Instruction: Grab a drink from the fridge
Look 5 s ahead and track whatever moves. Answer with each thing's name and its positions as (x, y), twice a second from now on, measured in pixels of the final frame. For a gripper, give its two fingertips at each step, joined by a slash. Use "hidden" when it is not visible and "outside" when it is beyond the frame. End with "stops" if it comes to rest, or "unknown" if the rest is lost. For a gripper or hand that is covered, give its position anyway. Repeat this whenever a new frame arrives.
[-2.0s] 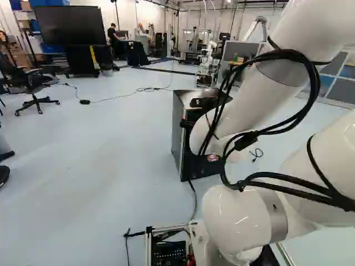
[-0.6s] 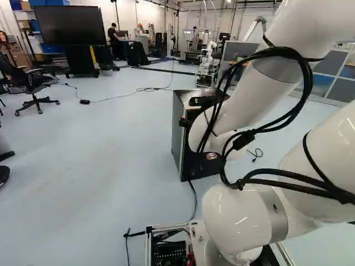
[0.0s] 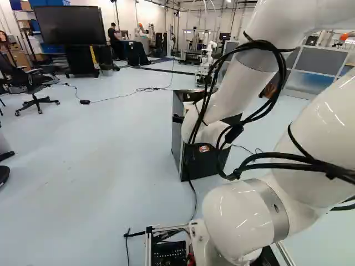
robot's right gripper: (176, 115)/(199, 114) (172, 113)/(195, 113) (171, 112)/(194, 114) (170, 113)/(192, 117) (169, 112)/(191, 117) (170, 112)/(190, 117) (171, 112)/(191, 119) (173, 109)/(192, 118) (176, 108)/(194, 118) (178, 107)/(195, 117) (180, 110)/(197, 120)

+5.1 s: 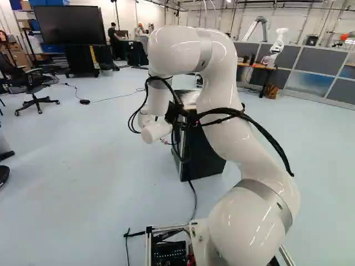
black mini fridge door: (208, 142) (208, 142) (208, 142) (208, 143) (210, 145) (213, 148) (216, 151) (219, 154) (226, 157) (232, 160) (233, 160)
robot's right gripper: (181, 111)/(197, 121) (182, 113)/(199, 123) (184, 113)/(200, 123) (187, 113)/(203, 124) (191, 115)/(207, 125) (198, 117)/(215, 128) (204, 123)/(223, 135) (211, 130)/(232, 141) (225, 137)/(249, 150) (239, 144)/(264, 158) (239, 144)/(265, 159)

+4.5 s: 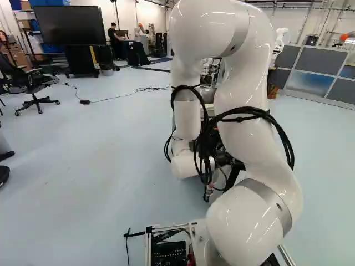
black mini fridge door: (232, 160) (233, 160) (234, 160) (234, 160) (234, 160) (235, 160) (240, 161) (244, 161) (253, 161) (259, 159) (261, 158)
robot's right gripper: (239, 144)/(264, 158) (239, 144)/(265, 159) (239, 144)/(264, 160) (235, 137)/(256, 156) (235, 132)/(254, 152) (235, 137)/(252, 155) (243, 134)/(256, 154) (255, 134)/(264, 155) (267, 135)/(273, 156) (280, 136)/(282, 157) (290, 138)/(290, 159)

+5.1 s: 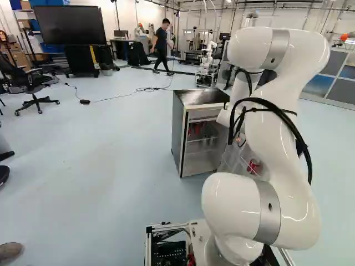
robot's right gripper: (290, 137)/(292, 159) (279, 132)/(291, 153) (265, 129)/(284, 147) (250, 128)/(273, 143) (236, 128)/(261, 139) (222, 128)/(246, 135) (207, 131)/(230, 135) (195, 135)/(216, 136) (200, 138)/(220, 140) (201, 138)/(220, 141) (198, 139)/(217, 141)

